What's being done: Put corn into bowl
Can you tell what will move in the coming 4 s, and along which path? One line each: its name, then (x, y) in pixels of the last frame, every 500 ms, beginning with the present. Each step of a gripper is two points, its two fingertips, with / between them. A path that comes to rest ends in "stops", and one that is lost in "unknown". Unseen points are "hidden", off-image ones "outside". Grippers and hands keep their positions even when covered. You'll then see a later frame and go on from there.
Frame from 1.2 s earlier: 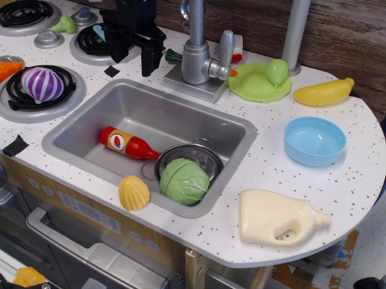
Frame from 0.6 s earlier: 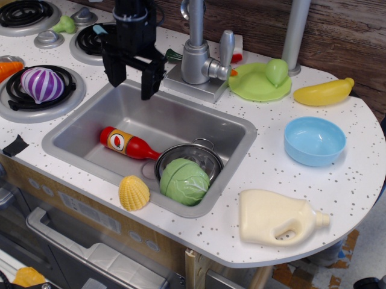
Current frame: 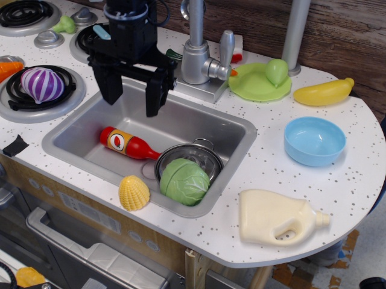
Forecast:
yellow toy corn piece: (134, 193) (134, 193) (134, 193) (134, 193) (134, 193) (156, 172) (194, 137) (256, 110) (303, 96)
black robot gripper: (112, 104)/(152, 116) (102, 139)/(144, 151) (96, 158)/(140, 171) (98, 175)/(141, 187) (107, 190)/(147, 201) (134, 175)/(171, 184) (174, 139)/(209, 148) (238, 113)/(273, 119) (287, 100)/(321, 105)

